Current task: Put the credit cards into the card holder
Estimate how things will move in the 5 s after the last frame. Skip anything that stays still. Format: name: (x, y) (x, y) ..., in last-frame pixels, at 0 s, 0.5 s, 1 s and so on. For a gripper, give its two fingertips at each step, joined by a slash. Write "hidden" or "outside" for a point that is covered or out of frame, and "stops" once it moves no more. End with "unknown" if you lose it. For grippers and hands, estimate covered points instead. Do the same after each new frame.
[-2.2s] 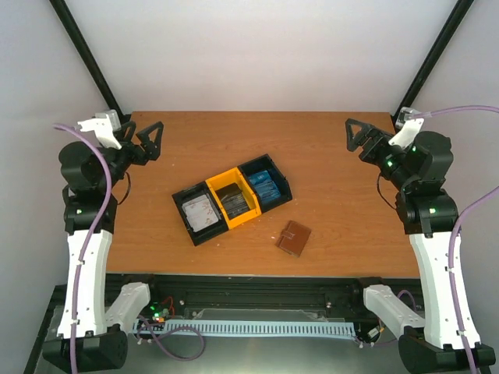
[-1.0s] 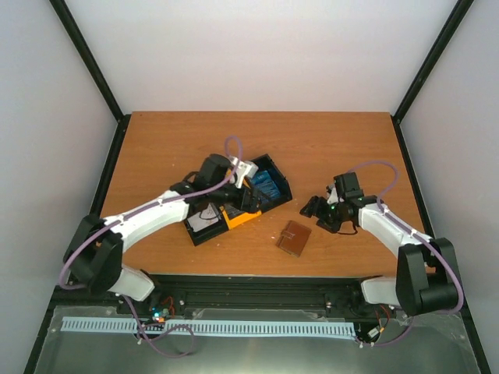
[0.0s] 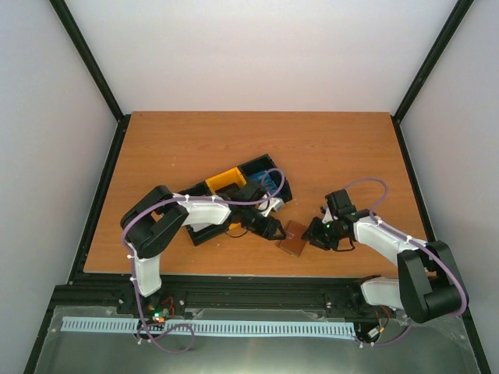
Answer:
brown leather card holder: (294, 238) (290, 237) (288, 220) (286, 193) (285, 173) (286, 165) (289, 153) (284, 142) (275, 140) (271, 151) (276, 166)
robot's left gripper: (275, 234)/(285, 238) (280, 237)/(288, 239) (282, 227)/(285, 228) (278, 185)/(279, 189) (278, 166)/(278, 169) (279, 163)/(280, 166) (261, 143)/(280, 173) (258, 122)/(272, 131) (272, 141)/(272, 142) (270, 155)/(270, 158) (272, 168)/(272, 173)
robot's right gripper: (302, 237)/(309, 242) (296, 236)/(301, 239) (297, 221)/(308, 229) (301, 177)/(312, 194) (292, 169)/(301, 188) (289, 165)/(293, 178) (295, 155)/(295, 156) (290, 136)/(291, 136) (281, 142)/(281, 142) (278, 151)/(281, 141) (276, 167)/(276, 166)

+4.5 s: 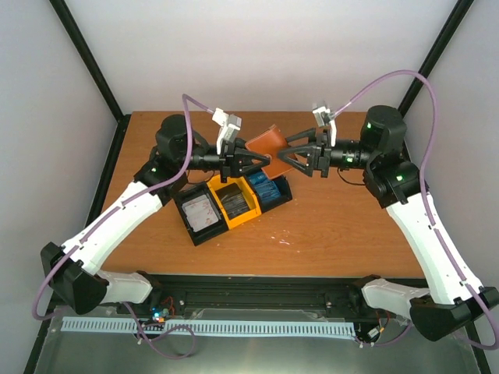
brown leather card holder: (271, 152) (276, 167) (287, 191) (296, 216) (294, 232) (290, 233) (291, 230) (292, 228) (290, 223) (285, 217) (280, 211)
robot's left gripper: (270, 157)/(270, 160) (272, 166)/(272, 174) (254, 176)/(267, 184) (272, 201)/(280, 205) (274, 223)/(281, 226) (281, 224)/(289, 227) (281, 226)/(289, 228) (281, 226)/(286, 228) (269, 226)/(275, 227) (266, 223)/(276, 225) (257, 218)/(267, 218)
robot's right gripper: (278, 154)/(280, 144) (276, 168)/(277, 167) (289, 186)/(290, 186) (296, 217)/(298, 218) (296, 227)/(298, 228) (295, 228)/(295, 228) (293, 225)/(294, 225) (295, 223)/(295, 223) (296, 218)/(296, 218) (294, 219)/(294, 219) (287, 208)/(287, 208)

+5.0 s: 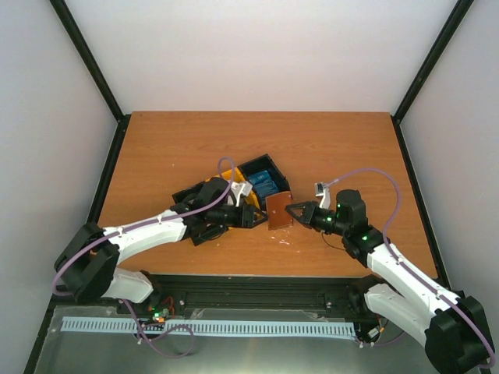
brown leather card holder: (279, 210) (278, 219) (275, 228) (272, 233) (281, 231) (290, 236) (294, 241) (288, 240) (277, 239) (269, 238) (269, 238)
robot's left gripper: (257, 217)/(267, 217) (263, 215)/(264, 215) (264, 221)/(264, 221) (265, 227)/(266, 227) (284, 218)/(285, 218) (301, 223)/(301, 223) (283, 237)/(284, 236) (261, 233)/(269, 228) (231, 233)/(244, 228) (221, 239)/(228, 237) (222, 228)/(228, 225)
robot's right gripper: (287, 208)/(287, 208) (285, 209)/(286, 210) (288, 209)/(303, 215) (289, 226)/(295, 228) (302, 231)/(308, 233) (312, 240)/(318, 243) (298, 241)/(304, 244) (282, 236)/(289, 239) (265, 236)/(279, 237) (258, 236)/(276, 235) (258, 235)/(276, 235)

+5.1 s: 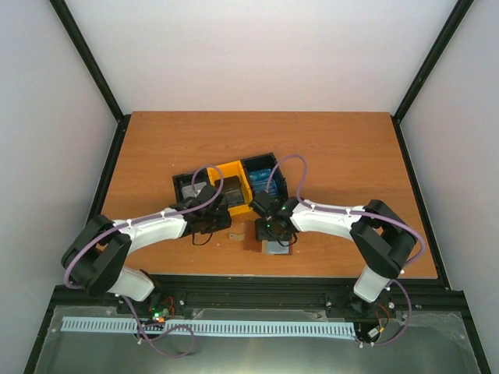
robot's left gripper: (224, 221)/(230, 219) (242, 217)/(247, 216) (266, 229)/(268, 230) (258, 235)/(261, 236) (253, 240)/(256, 241) stops
robot's right gripper: (259, 235)/(276, 235) (268, 235)/(282, 235) (276, 235)/(290, 237) (276, 235)/(290, 238) (276, 238)/(284, 240) (261, 237)/(272, 240) (252, 237)/(261, 239) (253, 230)/(261, 232) (281, 223)/(284, 223) (284, 240)/(284, 240) (271, 235)/(276, 236)

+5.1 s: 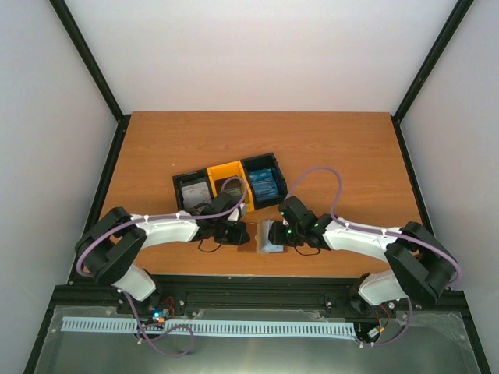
brown leather card holder: (263, 238) (254, 237) (253, 237) (251, 237) (255, 238) (258, 239) (259, 241) stops
robot's left gripper: (248, 239)/(249, 239) (249, 231)/(252, 231) (242, 225)/(244, 225) (219, 229)/(221, 229) (224, 239)/(227, 238) (243, 236)/(244, 235) stops
robot's right gripper: (268, 235)/(276, 237) (256, 236)/(269, 237) (244, 236)/(258, 236) (239, 239)/(255, 236) (244, 243)/(260, 238) (249, 245)/(262, 239) (258, 244)/(269, 241) (259, 238)/(270, 238) (264, 242)/(277, 241) stops

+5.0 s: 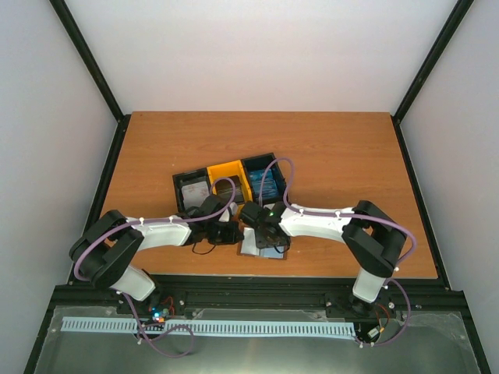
black and yellow three-bin card tray: (231, 189) (231, 189) (231, 189) (231, 189) (231, 189) (231, 189) (231, 189) (230, 189) (234, 189) (243, 189) (244, 189)
robot's left gripper: (243, 238)/(244, 238) (247, 227)/(252, 227) (237, 213)/(245, 213) (224, 180)/(235, 181) (220, 176)/(232, 179) (198, 186)/(206, 186) (194, 198)/(203, 199) (193, 194)/(205, 196) (202, 201)/(214, 203) (217, 208)/(228, 211) (193, 169)/(212, 177)
robot's right gripper: (264, 240)/(277, 238) (262, 223)/(277, 223) (264, 226)/(275, 226) (255, 234)/(264, 233) (242, 236)/(253, 232) (236, 238)/(247, 233) (242, 241)/(251, 236) (243, 239)/(253, 235) (246, 237)/(256, 233) (248, 235)/(258, 232) (249, 235)/(260, 232)

